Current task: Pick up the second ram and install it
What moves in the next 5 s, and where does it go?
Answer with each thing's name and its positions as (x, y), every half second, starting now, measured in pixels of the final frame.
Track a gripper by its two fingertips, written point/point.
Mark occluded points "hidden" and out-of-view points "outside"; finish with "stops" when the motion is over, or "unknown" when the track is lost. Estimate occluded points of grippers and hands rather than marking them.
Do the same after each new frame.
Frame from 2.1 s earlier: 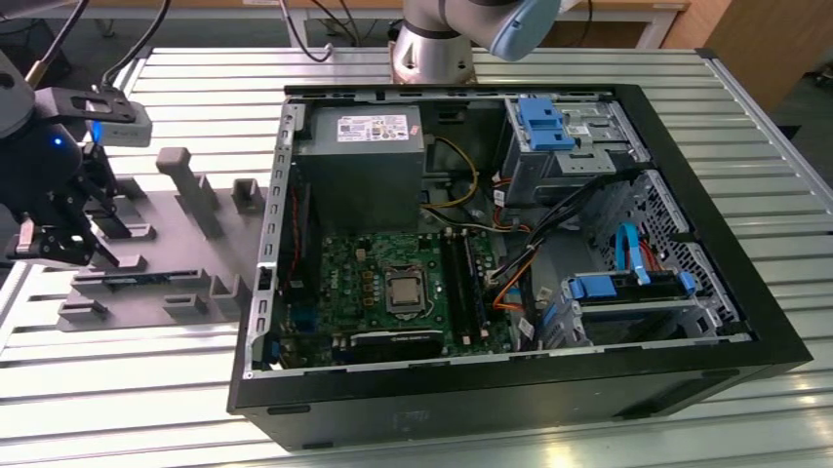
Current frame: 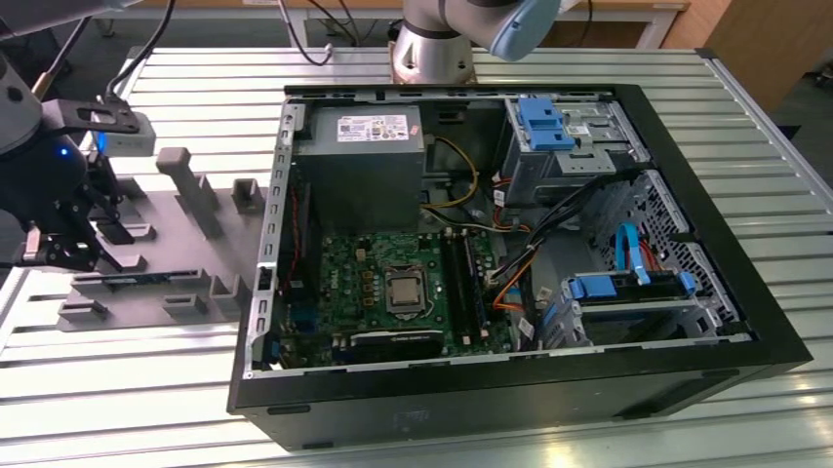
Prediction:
gripper: (129, 253)/(120, 280) (131, 254)/(122, 282) (134, 258)/(125, 285) (137, 262)/(129, 289) (141, 266)/(132, 293) (144, 270)/(136, 296) (145, 272)/(137, 298) (145, 276)/(138, 296) (144, 280)/(139, 293) stops

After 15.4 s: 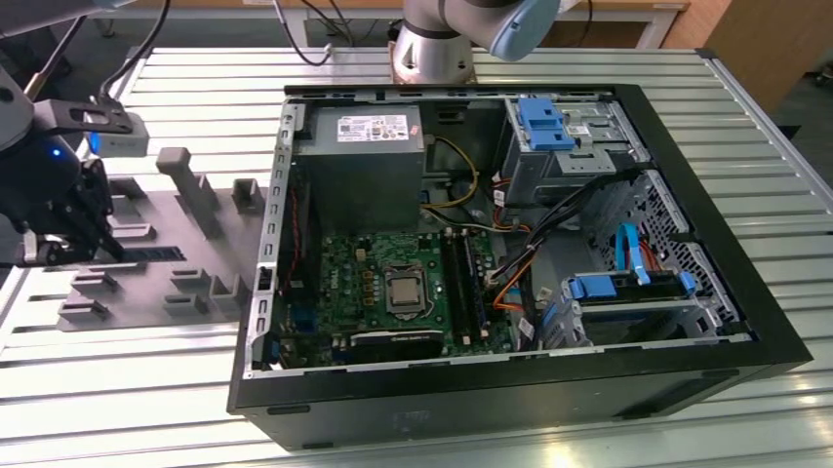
RAM stick: (113, 256) (112, 254) (111, 252) (109, 250) (107, 248) (105, 247) (103, 245) (102, 243) (97, 238) (92, 232) (86, 225)
gripper: (120, 266)/(119, 269) (119, 264)/(118, 267) (118, 263)/(117, 266) (116, 261)/(115, 264) (114, 259)/(113, 262) (112, 258)/(111, 261) (111, 256)/(110, 259) (109, 255)/(108, 258) (106, 251)/(105, 254) (100, 245)/(98, 248) (92, 237)/(91, 241)

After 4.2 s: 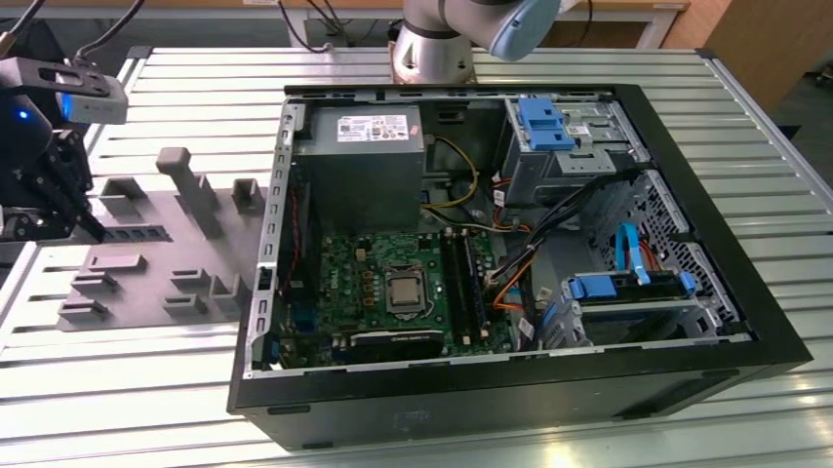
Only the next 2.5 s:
RAM stick: (95, 237) (89, 229) (82, 221) (74, 211) (66, 201) (59, 192)
gripper: (104, 249)/(103, 252) (97, 242)/(95, 245) (89, 234)/(88, 237) (81, 226)/(79, 229) (73, 218)/(71, 221) (64, 210)/(63, 213)

